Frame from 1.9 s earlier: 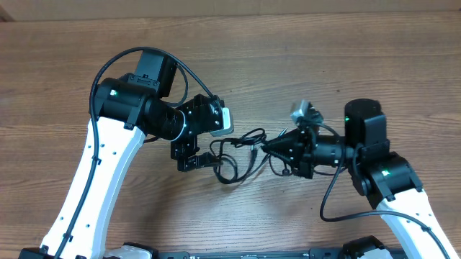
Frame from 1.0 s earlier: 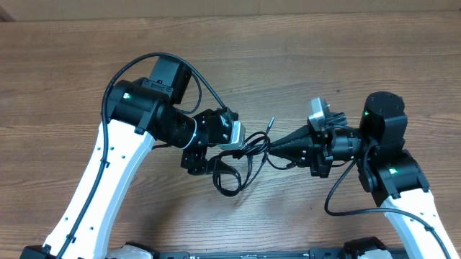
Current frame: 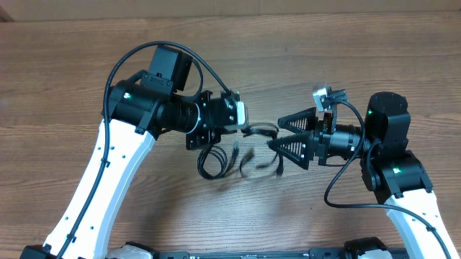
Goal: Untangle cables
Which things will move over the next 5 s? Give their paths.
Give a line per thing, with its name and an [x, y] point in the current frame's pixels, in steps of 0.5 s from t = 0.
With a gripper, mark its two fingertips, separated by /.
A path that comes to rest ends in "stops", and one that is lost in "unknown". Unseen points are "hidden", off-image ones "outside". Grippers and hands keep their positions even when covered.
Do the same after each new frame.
tangled black cables: [236, 153] [246, 149] [256, 146] [261, 139] [257, 132] [257, 139] [245, 132] [225, 115] [223, 112] [232, 119] [239, 123]
robot's left gripper: [235, 130]/[235, 130] [232, 116]/[232, 116] [244, 114]/[244, 114] [264, 126]/[264, 126] [263, 126]/[263, 127] [261, 122]/[261, 122] [246, 107]/[246, 107] [213, 85]/[213, 86] [215, 94]/[216, 94] [240, 107]/[240, 107] [243, 111]/[243, 112]
robot's right gripper: [271, 143]/[279, 122] [273, 126]/[282, 130] [275, 119]/[281, 128] [277, 120]/[277, 121] [276, 122]/[276, 122] [273, 129]/[273, 129] [245, 154]/[245, 154] [232, 185]/[232, 184] [232, 145]/[245, 141] [244, 113]/[253, 117] [256, 104]/[264, 109]

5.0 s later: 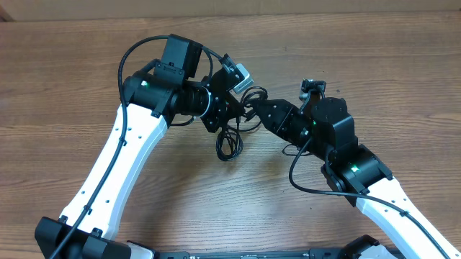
tangled black cables: [239, 123] [238, 124] [246, 127] [246, 130] [246, 132] [245, 133] [246, 129] [247, 124] [242, 121] [236, 119] [240, 120]
robot's left gripper: [243, 111]/[243, 112] [250, 115]/[250, 115] [259, 120]/[259, 120] [260, 123]/[260, 124] [246, 114]/[247, 114] [228, 106]/[229, 106] [228, 109]/[228, 109] [229, 110]/[229, 110] [230, 109]/[230, 109] [234, 108]/[234, 108] [244, 111]/[245, 111]
robot's right gripper: [256, 104]/[264, 109] [259, 104]/[266, 109] [258, 107]/[265, 111] [260, 101]/[261, 102] [260, 110]/[260, 110] [258, 102]/[258, 103] [257, 85]/[257, 85] [263, 71]/[263, 71] [259, 83]/[275, 82] [253, 96]/[270, 94] [255, 103]/[262, 102]

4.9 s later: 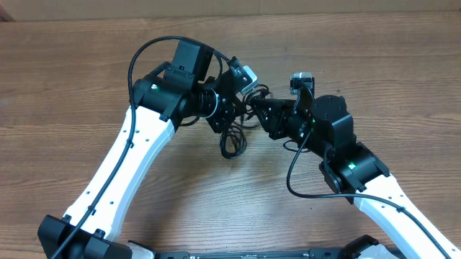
tangled black cables: [241, 119] [239, 123] [244, 125] [250, 122] [261, 112] [255, 112] [254, 112] [254, 115] [252, 117] [246, 117] [241, 117]
robot's left gripper: [244, 110]/[244, 110] [250, 120]/[250, 120] [255, 124]/[255, 125] [254, 124]/[255, 126] [231, 93]/[247, 120] [219, 94]/[242, 101] [221, 108]/[245, 94] [229, 108]/[243, 95] [239, 103]/[242, 101] [238, 98]/[238, 98] [233, 95]/[233, 95]
robot's right gripper: [254, 103]/[261, 102] [260, 100]/[267, 100] [260, 95]/[267, 95] [263, 92]/[263, 92] [272, 86]/[272, 86] [266, 84]/[266, 84] [263, 84]/[263, 83] [260, 86]/[260, 86] [257, 89]/[257, 89] stops

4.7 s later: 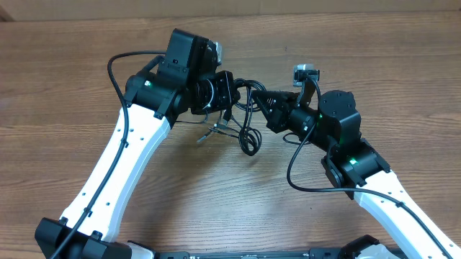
tangled black cables: [241, 117] [240, 117] [239, 117] [241, 119] [242, 122] [243, 129] [239, 127] [226, 121] [230, 122] [236, 124] [241, 125]
robot's left gripper: [236, 95]/[236, 95] [233, 95]/[233, 95] [234, 92]/[234, 92] [243, 97]/[244, 97] [241, 95]/[241, 95] [233, 101]/[234, 101] [223, 102]/[223, 102] [205, 103]/[206, 103] [218, 97]/[218, 97] [226, 100]/[226, 100] [237, 102]/[237, 102]
robot's right gripper: [256, 93]/[256, 93] [255, 92]/[259, 91] [253, 98]/[260, 97] [256, 97]/[259, 97] [258, 97]/[258, 97] [255, 99]/[255, 99] [255, 99]/[255, 99] [255, 100]/[260, 99] [250, 103]/[264, 98] [250, 107]/[259, 100] [255, 104]/[255, 104]

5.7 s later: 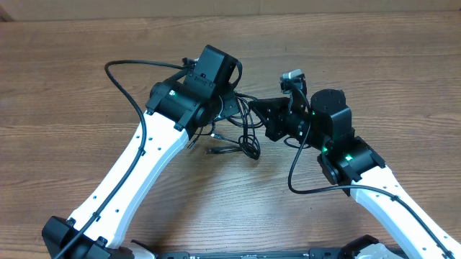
tangled black cables: [238, 128] [232, 129] [227, 130] [227, 131] [235, 129] [236, 130] [237, 132] [238, 133] [240, 134] [241, 134] [239, 130]
robot's left gripper: [219, 105]/[219, 104] [211, 115]/[212, 115] [200, 113]/[200, 113] [203, 105]/[204, 105] [221, 103]/[221, 103] [231, 107]/[231, 107] [231, 106]/[232, 106] [229, 105]/[229, 105] [238, 109]/[238, 109] [235, 107]/[235, 107] [215, 95]/[215, 95]
robot's right gripper: [254, 103]/[254, 103] [265, 107]/[265, 107] [284, 106]/[284, 106] [255, 104]/[260, 102] [243, 118]/[246, 113] [247, 112]/[248, 111] [249, 114]/[251, 112] [245, 116]/[256, 105] [253, 112]/[256, 109] [253, 113]/[253, 113] [245, 123]/[245, 123]

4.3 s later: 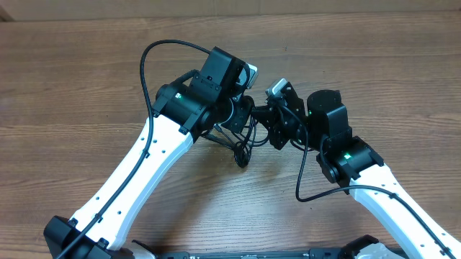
tangled black cables: [241, 135] [239, 131] [238, 128] [231, 125] [225, 121] [230, 131] [232, 133] [232, 132] [231, 127] stops
robot's left gripper: [239, 110]/[239, 110] [220, 99]/[221, 99] [204, 97]/[205, 97] [201, 101]/[201, 101] [192, 100]/[192, 100] [227, 112]/[227, 113] [235, 112]/[235, 113] [236, 111]/[236, 111] [227, 104]/[227, 104] [220, 99]/[220, 99] [230, 98]/[230, 98]
robot's right gripper: [254, 111]/[255, 111] [247, 121]/[247, 121] [247, 121]/[247, 121] [262, 109]/[262, 109] [280, 109]/[281, 109] [250, 111]/[259, 105] [250, 121]/[259, 113] [256, 125]/[257, 123] [262, 138]/[263, 138] [252, 136]/[263, 128] [246, 123]/[257, 128]

